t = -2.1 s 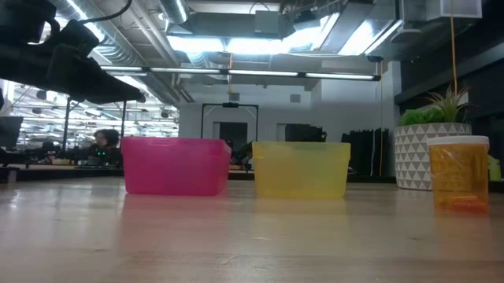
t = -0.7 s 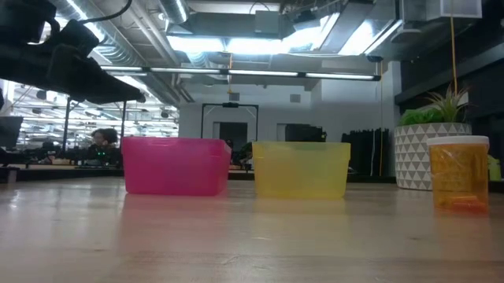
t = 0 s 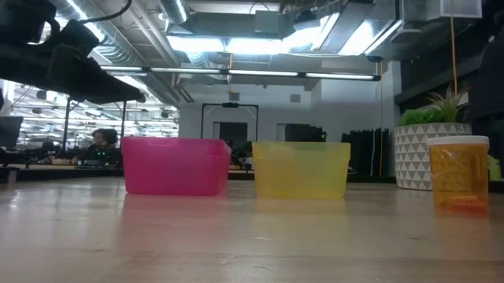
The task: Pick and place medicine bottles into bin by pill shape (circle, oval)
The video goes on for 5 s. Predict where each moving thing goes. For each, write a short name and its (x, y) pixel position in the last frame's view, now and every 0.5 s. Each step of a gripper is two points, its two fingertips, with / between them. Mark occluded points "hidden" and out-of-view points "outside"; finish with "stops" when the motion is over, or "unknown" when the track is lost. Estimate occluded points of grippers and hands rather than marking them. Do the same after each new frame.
small amber pill bottle: hidden hidden hidden hidden (381, 94) (356, 120) (332, 146) (312, 167) stops
robot's right gripper: outside outside outside (483, 108)/outside (346, 79)/(367, 84) (301, 117)/(318, 123) (297, 148)/(310, 150) (297, 149)/(313, 150) (283, 126)/(299, 129) (342, 55)/(359, 68) outside

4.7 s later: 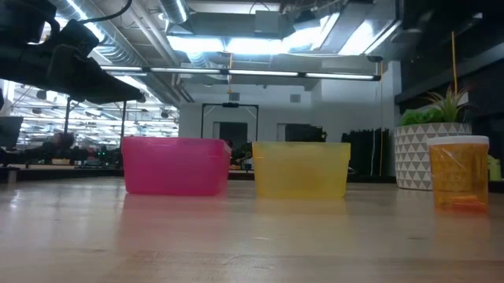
amber pill bottle with white cap: (459, 174) (459, 174) (459, 174) (459, 174) (459, 174) (459, 174) (459, 174) (459, 174) (459, 174) (447, 153) (349, 99)
robot's right gripper: (395, 31)/(412, 51) outside outside outside outside outside (464, 114)/outside (438, 160)/(493, 157) (427, 157)/(470, 156) (431, 155)/(461, 154) (341, 71)/(364, 76)

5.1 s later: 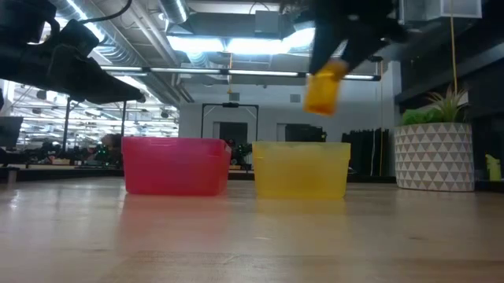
amber pill bottle with white cap: (325, 86) (281, 134) (278, 158) (279, 167) stops
robot's right gripper: (317, 71)/(338, 77) (270, 120)/(288, 123) (266, 144)/(287, 143) (266, 129)/(289, 132) (348, 72)/(370, 83) outside outside outside outside outside outside

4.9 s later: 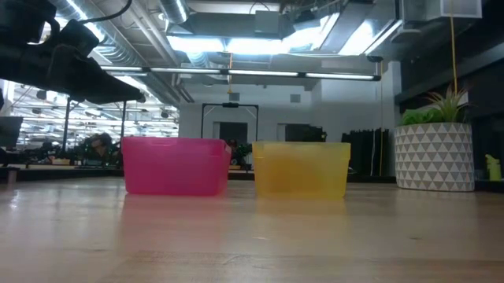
amber pill bottle with white cap: hidden hidden hidden hidden hidden hidden hidden (327, 88) (329, 93) (328, 108) (321, 145)
robot's right gripper: outside outside outside outside outside outside (362, 33)/(364, 56) (306, 71)/(322, 73) (304, 83)/(319, 85) (310, 82)/(325, 93) (302, 128)/(318, 134)

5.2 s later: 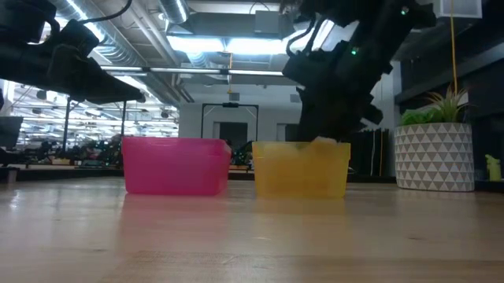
robot's right gripper: (297, 144)/(315, 149) (295, 145)/(314, 149) (295, 144)/(317, 148) (286, 108)/(307, 120) (268, 49)/(276, 65) (270, 59)/(270, 72) (338, 53)/(329, 62) (382, 59)/(369, 76) (387, 47)/(374, 67) stops

